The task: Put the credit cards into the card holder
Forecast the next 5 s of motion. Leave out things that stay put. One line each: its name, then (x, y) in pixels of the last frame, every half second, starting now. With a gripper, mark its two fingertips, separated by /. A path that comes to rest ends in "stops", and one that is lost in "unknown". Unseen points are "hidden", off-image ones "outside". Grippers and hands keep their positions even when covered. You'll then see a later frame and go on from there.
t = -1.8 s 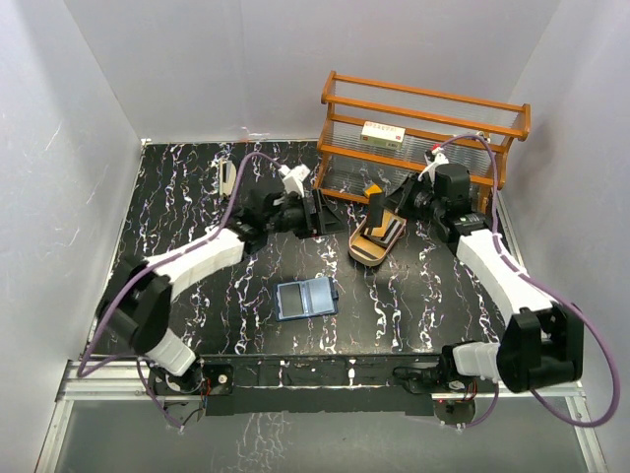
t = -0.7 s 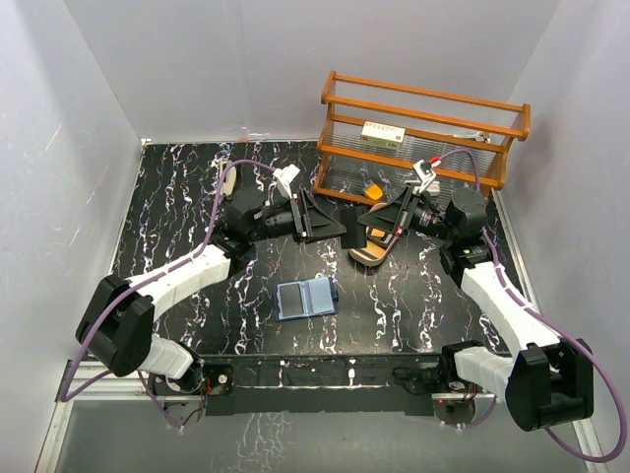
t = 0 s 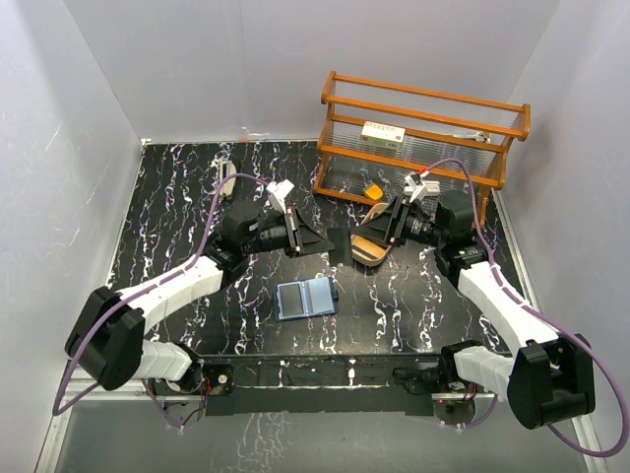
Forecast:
black credit card: (339, 246) (319, 270) (299, 293) (298, 298) (299, 302) (300, 306) (302, 304) (304, 301) (306, 298) stops
robot's left gripper: (334, 246)/(335, 245) (311, 277)/(312, 277) (295, 292)/(295, 291) (293, 296)/(294, 296) (293, 300)/(294, 299) (294, 304)/(295, 304) (296, 301)/(296, 301) (298, 299)/(299, 298) (300, 293)/(301, 293) (303, 295)/(304, 295) (299, 291)/(307, 286)
robot's right gripper: (354, 229)/(358, 231) (355, 253)/(363, 257) (331, 281)/(341, 281) (323, 290)/(331, 289) (326, 290)/(331, 289) (326, 290)/(332, 289) (327, 290)/(332, 289) (326, 290)/(331, 289) (325, 290)/(331, 290) (325, 289)/(330, 290) (325, 293)/(334, 293)

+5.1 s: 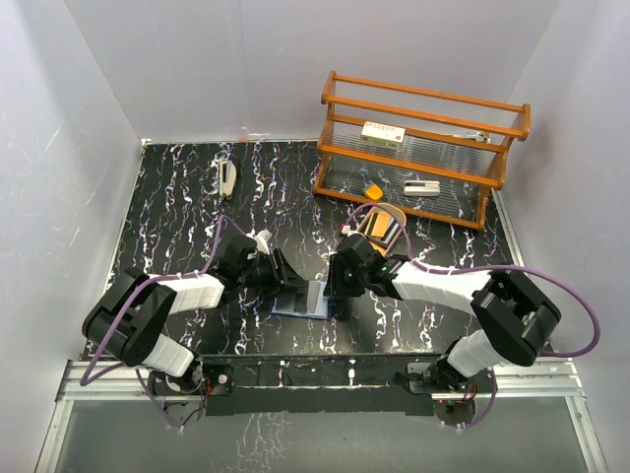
robot's left gripper: (298, 289)/(306, 284) (297, 292)/(307, 286) (305, 294)/(314, 288) (301, 289)/(313, 283) (265, 289)/(285, 283) (263, 303)/(280, 295) (271, 302)/(284, 294) (271, 302)/(284, 293) (267, 303)/(281, 293) (253, 299)/(269, 289) (254, 299)/(271, 287)
robot's right gripper: (325, 293)/(334, 293) (324, 295)/(330, 295) (322, 296)/(328, 296) (321, 296)/(329, 296) (324, 281)/(333, 277) (336, 282)/(340, 272) (340, 308)/(342, 295) (335, 308)/(337, 294) (333, 307)/(334, 296) (326, 305)/(327, 297) (313, 301)/(315, 294)

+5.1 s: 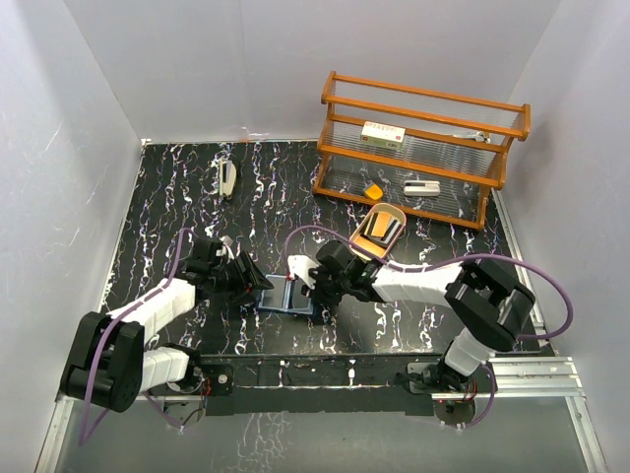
blue card holder: (288, 295) (297, 292) (301, 291) (304, 290) stops
robot's left gripper: (256, 298)/(272, 286) (271, 289)/(281, 276) (280, 282)/(284, 274) (288, 293)/(290, 290) (296, 298)/(299, 295) (297, 298)/(300, 296) (295, 287)/(298, 285) stops
robot's right gripper: (314, 301)/(315, 294) (312, 298)/(314, 293) (308, 294)/(310, 289) (309, 291)/(310, 287) (312, 294)/(314, 290) (312, 295)/(319, 284) (310, 287)/(320, 284) (314, 284)/(327, 286) (314, 287)/(326, 290) (314, 291)/(322, 293) (312, 289)/(320, 291)

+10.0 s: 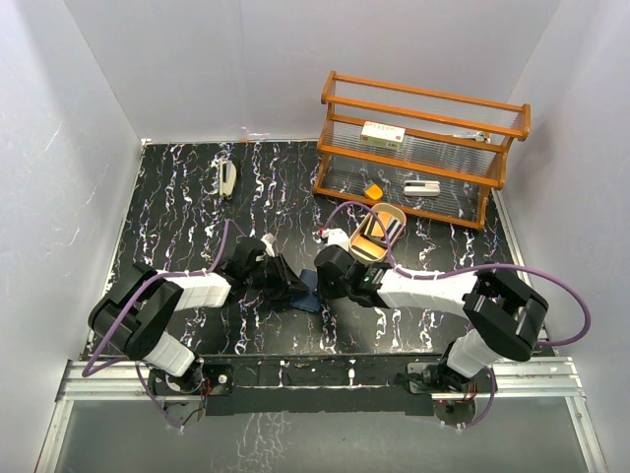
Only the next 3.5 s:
robot's left gripper: (304, 291)/(307, 288) (305, 291)/(308, 288) (305, 291)/(308, 288) (305, 290)/(309, 288) (304, 289)/(308, 287) (285, 285)/(290, 282) (284, 281)/(295, 276) (247, 220)/(280, 215)
robot's right gripper: (318, 288)/(323, 287) (314, 289)/(318, 288) (315, 289)/(318, 288) (315, 287)/(318, 287) (313, 288)/(316, 287) (324, 280)/(330, 279) (318, 269)/(334, 266) (332, 228)/(369, 222)

